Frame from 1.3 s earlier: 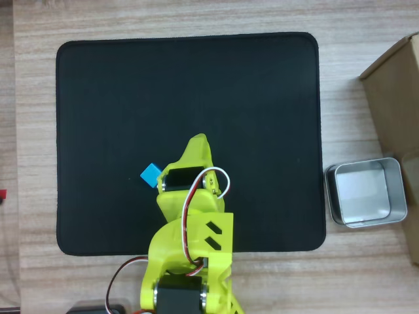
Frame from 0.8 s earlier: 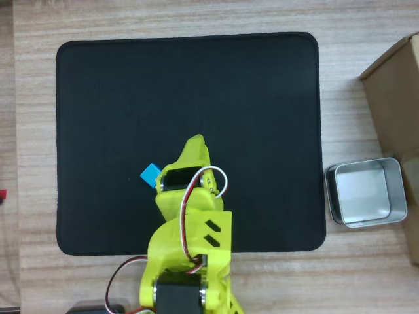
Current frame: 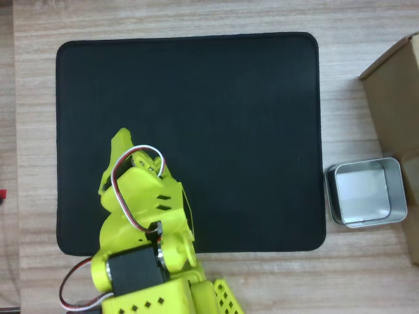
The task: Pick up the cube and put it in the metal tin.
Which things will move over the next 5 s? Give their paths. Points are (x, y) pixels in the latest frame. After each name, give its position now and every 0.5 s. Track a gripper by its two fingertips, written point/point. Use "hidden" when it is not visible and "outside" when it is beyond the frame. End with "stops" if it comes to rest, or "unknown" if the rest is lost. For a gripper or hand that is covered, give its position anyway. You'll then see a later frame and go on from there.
blue cube: hidden (152, 175) (159, 181) (177, 155) (191, 135) hidden hidden hidden hidden (367, 172) (367, 172)
gripper: (153, 155)/(129, 133) (162, 185)/(138, 165) (167, 186)/(153, 175) (168, 179)/(159, 172) (196, 138)/(190, 128) (321, 144)/(319, 130) (393, 200)/(392, 187) (387, 198)/(384, 177) (384, 156)/(385, 148) (275, 94)/(275, 94) (201, 106)/(201, 106)

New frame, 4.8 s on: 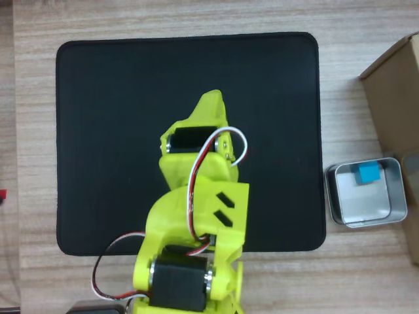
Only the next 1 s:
gripper: (220, 99)/(220, 99) (201, 116)/(201, 116) (206, 139)/(206, 139)

